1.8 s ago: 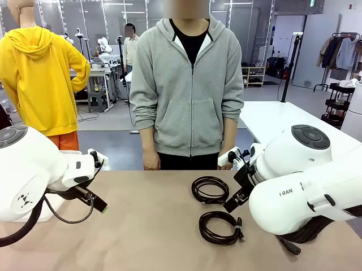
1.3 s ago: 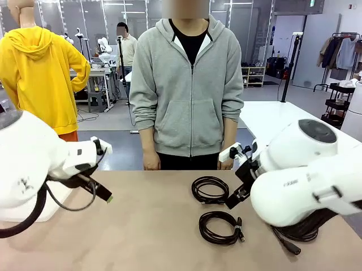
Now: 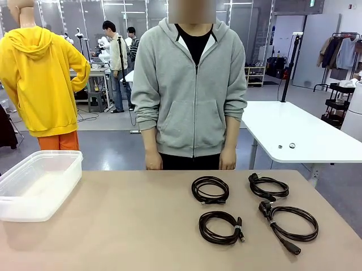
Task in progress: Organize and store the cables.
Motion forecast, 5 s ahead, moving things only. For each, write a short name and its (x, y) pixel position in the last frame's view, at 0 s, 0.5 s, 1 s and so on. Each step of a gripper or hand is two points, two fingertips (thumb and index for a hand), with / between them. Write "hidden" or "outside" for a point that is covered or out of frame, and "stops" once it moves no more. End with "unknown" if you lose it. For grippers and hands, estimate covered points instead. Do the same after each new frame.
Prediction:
black power cord with long loose end: (291, 225) (291, 225) (291, 225) (291, 225) (291, 225) (291, 225) (291, 225) (291, 225) (291, 225) (290, 225) (274, 222)
coiled black power cord: (269, 187) (269, 187) (268, 186) (260, 177) (240, 150) (221, 122) (228, 115) (241, 112) (251, 111) (253, 113) (253, 113)
hand on the left: (162, 168)/(158, 174) (169, 167)/(166, 171) (174, 162)/(171, 167) (182, 160)/(181, 164) (204, 139)/(204, 145) (225, 119)/(228, 126) (242, 111)/(244, 118) (257, 107)/(259, 112) (268, 105)/(270, 110) (270, 110)/(271, 114) (269, 110)/(270, 114)
hand on the right: (221, 167)/(224, 172) (239, 161)/(248, 167) (246, 183)/(257, 185) (241, 169)/(252, 174) (233, 141)/(240, 146) (224, 113)/(229, 117) (234, 105)/(239, 110) (249, 102)/(254, 107) (258, 101)/(263, 107) (255, 104)/(259, 110) (255, 104)/(259, 110)
robot's right gripper: outside outside outside outside/(361, 199) (344, 186)/(337, 198) (306, 203)/(282, 203) (296, 219)/(271, 219) (288, 223)/(264, 224) (281, 227)/(264, 227) (277, 225)/(269, 225) (275, 215)/(272, 215)

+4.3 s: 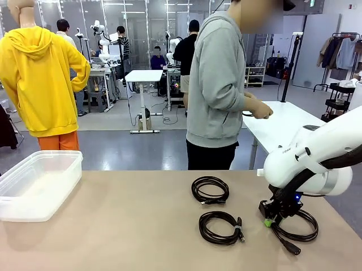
black power cord with long loose end: (291, 225) (289, 224) (251, 218) (212, 213) (174, 208) (166, 217) (157, 226) (154, 230) stops
coiled black power cord: (253, 112) (253, 113) hidden hidden hidden hidden hidden hidden (228, 123) (236, 121) (243, 119)
hand on the left: (270, 110)/(271, 114) (269, 110)/(270, 114) outside outside outside outside outside outside (232, 112)/(234, 117) (240, 110)/(240, 115) (248, 108)/(247, 113)
hand on the right: (255, 104)/(260, 110) (255, 104)/(259, 110) outside outside outside outside outside outside (228, 106)/(234, 108) (238, 105)/(244, 108) (247, 104)/(253, 108)
robot's left gripper: outside outside outside outside outside outside outside outside (58, 145)/(37, 148) (106, 151)/(78, 156) (136, 171)/(106, 179)
robot's right gripper: (277, 225)/(268, 225) (275, 224)/(271, 224) (277, 190)/(274, 191) (224, 183)/(219, 183) (155, 201)/(151, 201) (138, 217)/(133, 218) (145, 211)/(129, 212) (176, 187)/(150, 187) (265, 181)/(237, 184) (353, 173)/(335, 178) outside

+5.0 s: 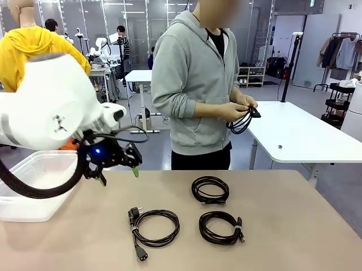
black power cord with long loose end: (154, 230) (154, 230) (154, 230) (154, 230) (154, 230) (153, 231) (148, 221) (142, 209) (104, 190) (65, 170) (27, 151)
coiled black power cord: (243, 119) (240, 119) (237, 118) (238, 117) (241, 115) stops
hand on the left: (248, 108)/(247, 113) (249, 104)/(250, 111) (251, 101)/(252, 109) (249, 98)/(251, 106) (248, 95)/(250, 103) (247, 95)/(249, 103) (249, 98)/(250, 106) (252, 102)/(252, 108) (252, 101)/(253, 108) stops
hand on the right: (247, 104)/(253, 108) (249, 104)/(253, 110) (251, 103)/(253, 111) (249, 100)/(252, 110) (249, 97)/(252, 106) (249, 96)/(251, 105) (249, 97)/(252, 105) (249, 98)/(253, 104) (251, 98)/(254, 106) (252, 99)/(254, 107) (254, 99)/(255, 109)
robot's left gripper: (136, 171)/(106, 179) (144, 199)/(114, 207) (147, 211)/(118, 216) (148, 223)/(121, 229) (148, 227)/(122, 234) (138, 230)/(123, 233) (133, 232)/(129, 233) (127, 207)/(122, 207) (96, 162)/(91, 161) (44, 144)/(40, 143) (13, 143)/(9, 142)

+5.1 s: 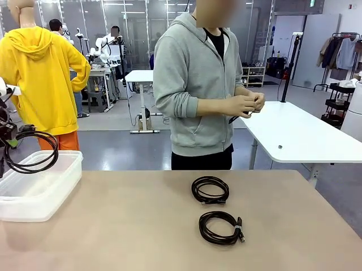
black power cord with long loose end: (28, 152) (32, 163) (32, 168) (34, 177) (36, 192) stops
coiled black power cord: (242, 113) (245, 112) (251, 110) (253, 125) (256, 129) (268, 159) (284, 202) (293, 213) (298, 224) (300, 228) (300, 228)
gray cable tie: (253, 108) (257, 107) (259, 108) (254, 124) (258, 128) (257, 163) (265, 201) (277, 211) (285, 211) (288, 211) (288, 211)
hand on the left: (254, 100)/(256, 107) (256, 102)/(256, 109) (257, 108)/(257, 113) (253, 122)/(252, 128) (256, 125)/(257, 133) (189, 165)/(184, 172) (158, 166)/(155, 171) (155, 166)/(152, 171) (157, 167)/(154, 173) (169, 164)/(166, 170) (188, 157)/(184, 164)
hand on the right: (255, 99)/(256, 109) (259, 101)/(258, 110) (260, 105)/(260, 115) (253, 120)/(254, 129) (253, 123)/(255, 133) (274, 152)/(281, 153) (300, 192)/(309, 200) (313, 217)/(320, 219) (282, 184)/(289, 192) (261, 170)/(267, 178) (246, 169)/(251, 175)
robot's left gripper: (15, 144)/(11, 143) (18, 155)/(14, 154) (18, 160)/(15, 159) (21, 169)/(17, 167) (28, 170)/(14, 166) (32, 170)/(11, 163) (31, 170)/(9, 162) (32, 170)/(9, 162) (41, 152)/(22, 144) (16, 157)/(2, 144) (21, 159)/(8, 146)

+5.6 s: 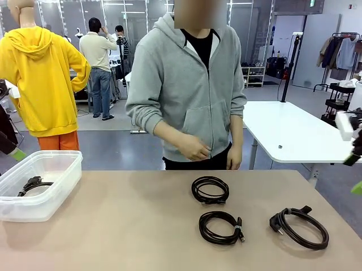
coiled black power cord: (300, 228) (300, 228) (300, 228) (300, 228) (300, 228) (300, 228) (294, 226) (303, 209) (272, 191) (233, 194) (196, 209)
coiled black data cable: (210, 190) (216, 184) (223, 159) (231, 130) (239, 120) (245, 119) (248, 118) (249, 113) (249, 110) hidden hidden
gray cable tie: (288, 211) (288, 211) (288, 211) (288, 211) (288, 211) (288, 211) (287, 207) (297, 188) (270, 170) (233, 173) (197, 189)
hand on the left: (210, 149)/(207, 157) (213, 173)/(210, 181) (225, 158)/(222, 165) (242, 125)/(239, 131) (252, 113)/(249, 119) (255, 116)/(254, 120) (253, 116)/(253, 121) (261, 110)/(258, 115) (258, 106)/(257, 112) outside outside
hand on the right: (228, 167)/(233, 170) (234, 155)/(237, 159) (241, 138)/(244, 145) (245, 118)/(251, 126) (249, 113)/(253, 118) (254, 114)/(259, 119) (255, 114)/(259, 120) (260, 107)/(263, 113) (257, 103)/(260, 109) outside outside
robot's right gripper: (348, 166)/(356, 192) (323, 170)/(330, 194) (302, 190)/(308, 212) (292, 193)/(298, 213) (287, 202)/(294, 221) (282, 210)/(287, 223) (285, 212)/(286, 215) (292, 194)/(294, 197) (279, 175)/(280, 177) (212, 169)/(212, 171) (173, 185)/(172, 188)

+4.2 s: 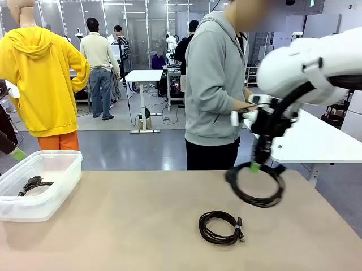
coiled black power cord: (256, 184) (218, 200) (181, 216) (168, 225) stops
coiled black data cable: (249, 110) hidden hidden hidden hidden hidden hidden (194, 109) (175, 111) (170, 113) (179, 115)
gray cable tie: (255, 164) (219, 180) (182, 195) (170, 205) (172, 208) stops
gray cable tie: (280, 147) hidden hidden hidden hidden hidden hidden (200, 97) (177, 100) (166, 102) hidden
hand on the left: (256, 106)/(256, 112) outside outside (255, 98)/(255, 104) (250, 95)/(248, 101) (237, 94)/(234, 100) (221, 96)/(218, 102) (200, 99)/(198, 105) (176, 102)/(175, 107) (167, 102)/(167, 108) (176, 102)/(176, 108)
hand on the right: (255, 102)/(259, 107) outside outside (257, 98)/(260, 104) (253, 95)/(253, 102) (239, 93)/(239, 100) (221, 94)/(223, 101) (201, 97)/(203, 102) (178, 100)/(180, 105) (169, 100)/(172, 106) (180, 100)/(182, 106)
robot's left gripper: (21, 157)/(8, 144) (21, 157)/(8, 144) (21, 157)/(8, 144) (21, 157)/(8, 144) (21, 157)/(8, 144) (42, 150)/(31, 137) (78, 154)/(72, 138) (116, 160)/(112, 143) (146, 172)/(144, 156) (147, 170)/(144, 154) (164, 186)/(165, 167)
robot's right gripper: (254, 169)/(254, 172) (190, 174)/(189, 177) (168, 195)/(168, 198) (169, 208)/(168, 211) (172, 195)/(170, 204) (198, 172)/(191, 183) (248, 167)/(236, 178) (323, 176)/(315, 185) (354, 189)/(348, 200) (354, 186)/(348, 197) (353, 186)/(347, 197)

